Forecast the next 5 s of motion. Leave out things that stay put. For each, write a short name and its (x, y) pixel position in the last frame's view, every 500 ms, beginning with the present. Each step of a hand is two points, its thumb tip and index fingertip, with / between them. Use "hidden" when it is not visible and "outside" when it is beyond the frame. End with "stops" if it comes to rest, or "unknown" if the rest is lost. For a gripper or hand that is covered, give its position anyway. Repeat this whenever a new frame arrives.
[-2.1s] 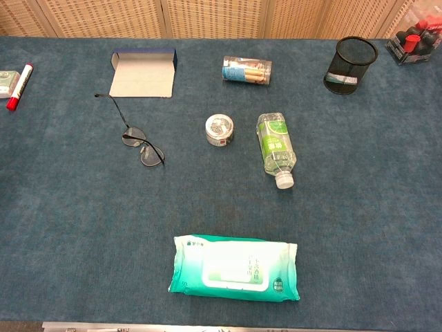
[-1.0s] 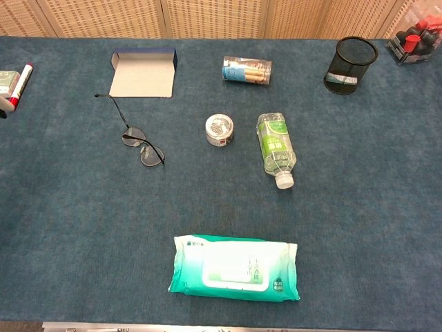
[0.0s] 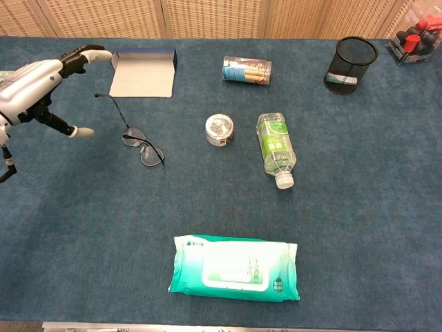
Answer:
black-framed eyeglasses: (137, 138) (137, 138) (137, 138) (136, 138) (136, 138) (136, 137) (136, 137) (136, 138) (135, 138) (134, 137) (127, 131)
white five-fingered robot hand: (92, 132)/(110, 55) (114, 121)/(127, 47) (127, 109)/(130, 35) (126, 101)/(122, 27) (119, 98)/(111, 23) (110, 95)/(98, 19) (114, 99)/(103, 24) (124, 97)/(113, 24) (120, 94)/(108, 21) (109, 91)/(97, 17) (94, 91)/(79, 15)

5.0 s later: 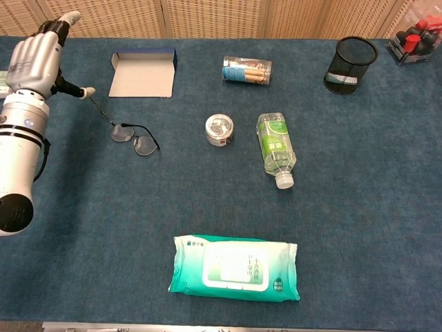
black-framed eyeglasses: (127, 131) (111, 128) (99, 127) (99, 127) (99, 127) (99, 127) (98, 129) (93, 136) stops
white five-fingered robot hand: (94, 91)/(79, 15) (67, 88)/(48, 9) (46, 86)/(23, 4) (49, 87)/(25, 2) (43, 84)/(17, 1) (34, 85)/(7, 2) (35, 89)/(11, 6) (52, 92)/(31, 11) (50, 89)/(28, 7) (56, 87)/(32, 6) (68, 90)/(43, 11)

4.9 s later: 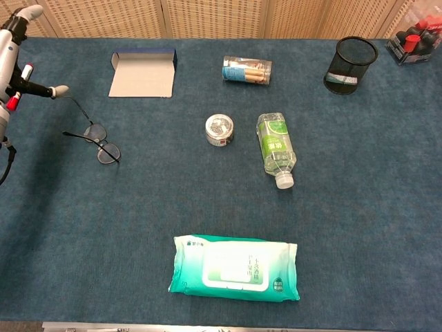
white five-fingered robot hand: (67, 89)/(41, 10) (77, 102)/(58, 24) (87, 118)/(76, 44) (98, 134)/(95, 64) (104, 141)/(106, 74) (96, 137)/(97, 67) (75, 121)/(70, 42) (60, 126)/(53, 41) (72, 150)/(73, 64) (87, 146)/(89, 62) (94, 139)/(91, 55)

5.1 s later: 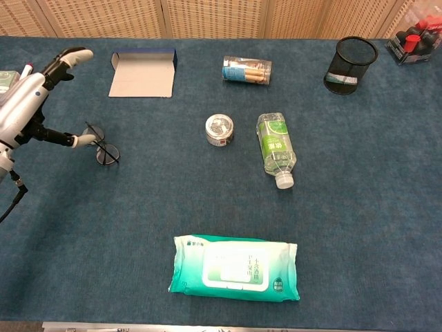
white five-fingered robot hand: (95, 138)/(92, 54) (98, 134)/(95, 56) (101, 133)/(99, 59) (104, 132)/(104, 62) (102, 128)/(103, 58) (94, 122)/(95, 51) (93, 123)/(94, 53) (99, 127)/(104, 60) (105, 132)/(112, 69) (110, 137)/(119, 74) (102, 133)/(109, 69)

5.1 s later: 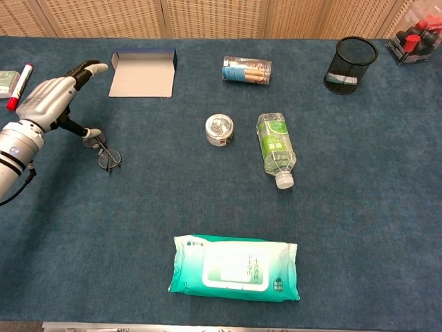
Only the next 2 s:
robot's left hand: (103, 111) (107, 115) (101, 106) (4, 76) outside

